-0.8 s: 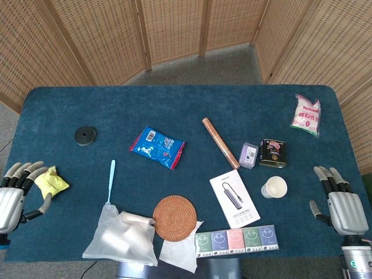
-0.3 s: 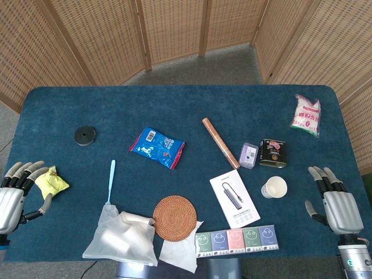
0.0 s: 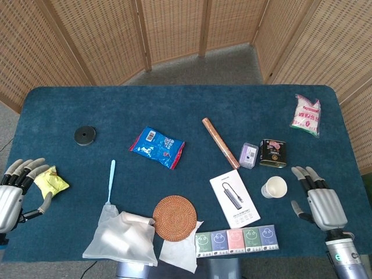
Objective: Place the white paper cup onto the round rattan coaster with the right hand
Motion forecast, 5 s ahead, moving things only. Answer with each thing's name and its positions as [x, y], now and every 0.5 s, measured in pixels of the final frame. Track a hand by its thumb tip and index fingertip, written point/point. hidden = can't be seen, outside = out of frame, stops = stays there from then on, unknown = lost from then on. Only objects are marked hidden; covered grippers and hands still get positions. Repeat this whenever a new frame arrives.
white paper cup: [274, 188] [274, 188] [274, 188] [274, 188] [272, 190] [258, 189] [229, 190] [201, 203] [181, 211] [171, 212] [169, 213]
left robot hand: [50, 193]/[48, 166] [49, 195]/[48, 168] [53, 194]/[52, 167] [56, 193]/[55, 166] [54, 192]/[53, 165] [51, 191]/[50, 164] [48, 192]/[46, 164] [46, 191]/[43, 163] [44, 189]/[42, 162] [40, 191]/[37, 164] [37, 192]/[35, 166]
right robot hand: [293, 202]/[293, 169] [267, 196]/[261, 166] [269, 197]/[263, 168] [270, 198]/[264, 174] [267, 198]/[261, 181] [254, 196]/[246, 180] [227, 198]/[216, 183] [200, 210]/[186, 198] [182, 219]/[167, 208] [173, 222]/[158, 213] [170, 224]/[155, 213]

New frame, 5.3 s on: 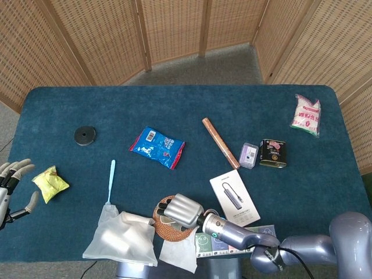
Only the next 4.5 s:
white paper cup: [171, 214] [175, 213] [177, 214] [179, 214] stops
right robot hand: [172, 224]/[158, 213] [176, 225]/[161, 213] [179, 226]/[158, 211] [181, 227]/[156, 210] [182, 232]/[157, 211] [180, 235]/[157, 205] [177, 218]/[161, 181] [212, 180]/[204, 145] [264, 168]/[267, 136] [298, 180]/[307, 148]

